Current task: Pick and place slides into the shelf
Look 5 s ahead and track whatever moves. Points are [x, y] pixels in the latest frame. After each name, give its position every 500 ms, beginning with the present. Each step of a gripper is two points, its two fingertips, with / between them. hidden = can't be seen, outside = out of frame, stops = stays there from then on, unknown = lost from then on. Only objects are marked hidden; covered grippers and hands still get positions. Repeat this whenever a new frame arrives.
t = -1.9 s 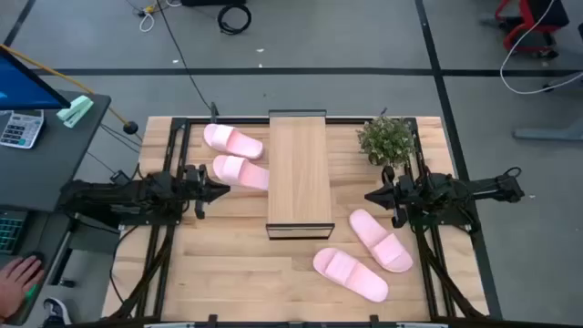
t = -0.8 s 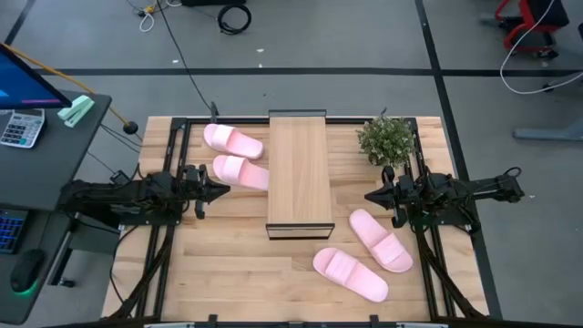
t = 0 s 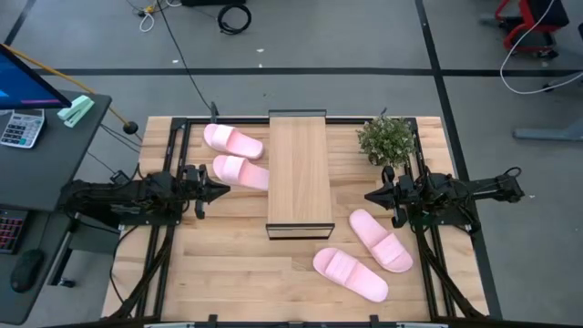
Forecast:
robot's left gripper: [231, 188]/[231, 189] [231, 188]/[231, 190] [231, 188]/[231, 190] [231, 188]/[231, 190] [231, 188]/[231, 190] [231, 188]/[231, 190] [231, 188]/[231, 189] [229, 182]/[229, 184] [223, 164]/[223, 165] [217, 153]/[217, 155] [222, 145]/[224, 148]
robot's right gripper: [364, 197]/[364, 196] [364, 197]/[364, 196] [364, 197]/[364, 196] [364, 197]/[364, 196] [364, 197]/[364, 196] [364, 197]/[364, 196] [364, 197]/[364, 196] [365, 197]/[364, 196] [368, 172]/[368, 171] [369, 172]/[369, 171] [394, 170]/[394, 170]

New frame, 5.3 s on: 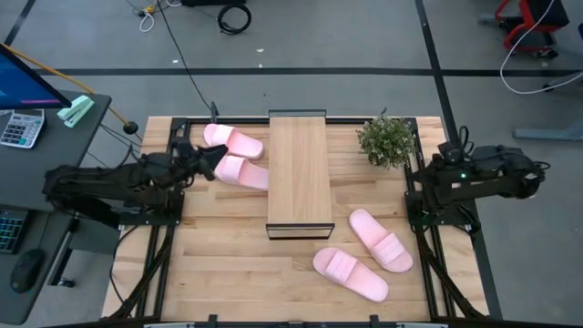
robot's left gripper: [226, 145]/[229, 147] [223, 139]/[225, 141] [223, 142]/[226, 145] [224, 144]/[227, 147] [212, 134]/[216, 134] [204, 117]/[214, 116] [210, 123]/[221, 122] [208, 127]/[219, 127] [211, 132]/[222, 133] [215, 131]/[225, 131] [216, 130]/[225, 131]
robot's right gripper: [405, 179]/[405, 179] [397, 212]/[398, 211] [399, 228]/[399, 224] [408, 232]/[409, 225] [406, 230]/[407, 222] [398, 225]/[399, 218] [394, 219]/[396, 211] [391, 218]/[393, 211] stops

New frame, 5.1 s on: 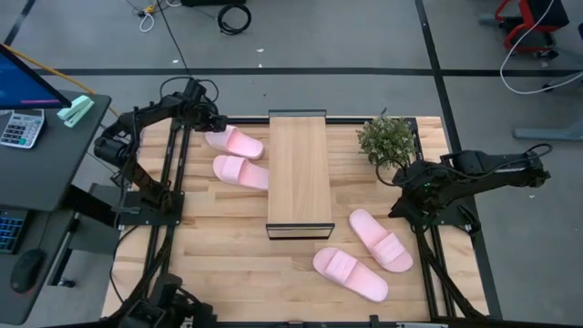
pink slide sandal: [233, 141] [233, 141] [234, 141] [235, 140] [237, 140] [234, 115] [239, 87] [264, 96] [291, 151] [288, 190] [295, 199]
robot's left gripper: [215, 130]/[225, 130] [216, 130]/[224, 129] [222, 131]/[229, 130] [231, 140]/[236, 138] [232, 135]/[232, 135] [225, 112]/[225, 112] [225, 83]/[225, 83] [253, 91]/[253, 92] [281, 149]/[281, 149] [282, 186]/[283, 186] [286, 193]/[287, 194]

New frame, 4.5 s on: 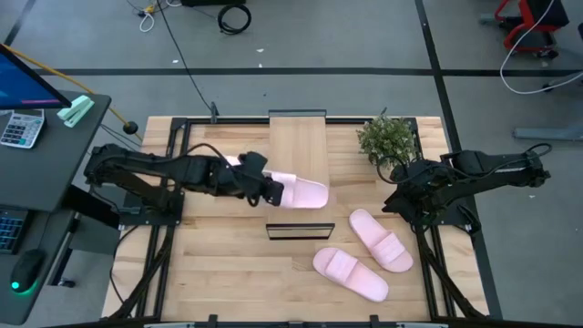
pink slide sandal: [288, 190] [295, 199] [298, 199] [293, 201] [289, 204] [286, 203] [287, 201] [289, 205] stops
robot's left gripper: [282, 186]/[283, 186] [286, 193]/[287, 194] [285, 193]/[285, 193] [273, 199]/[274, 199] [273, 202]/[273, 202] [273, 196]/[274, 196] [276, 194]/[276, 194] [278, 200]/[278, 200] [278, 201]/[279, 201] stops

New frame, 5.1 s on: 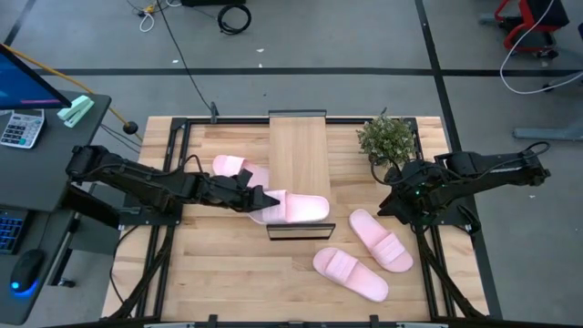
robot's left gripper: [274, 204]/[280, 202] [269, 203]/[277, 201] [265, 202]/[274, 200] [257, 200]/[266, 198] [243, 193]/[252, 191] [218, 189]/[230, 187] [208, 174]/[222, 171] [205, 163]/[219, 159] [209, 155]/[224, 152] [221, 149]/[235, 147] [223, 149]/[236, 147]

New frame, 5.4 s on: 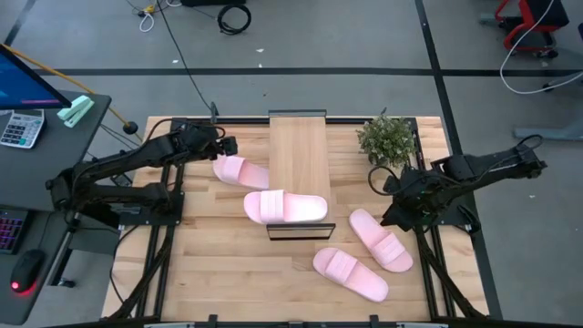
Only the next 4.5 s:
pink slide sandal: [351, 274] [351, 274] [351, 274] [351, 274] [351, 274] [351, 274] [350, 274] [349, 274] [357, 276] [371, 268]
robot's left gripper: [225, 147]/[238, 145] [225, 147]/[238, 145] [225, 146]/[238, 145] [226, 148]/[239, 147] [228, 150]/[241, 150] [233, 152]/[245, 153] [233, 150]/[246, 151] [235, 154]/[247, 156] [236, 157]/[249, 158] [240, 154]/[252, 155]
robot's right gripper: [380, 226]/[382, 220] [377, 246]/[378, 238] [377, 285]/[375, 273] [371, 281]/[366, 268] [374, 282]/[369, 272] [357, 273]/[354, 264] [346, 272]/[343, 265] [337, 270]/[336, 266] [343, 269]/[343, 268] [366, 257]/[366, 256]

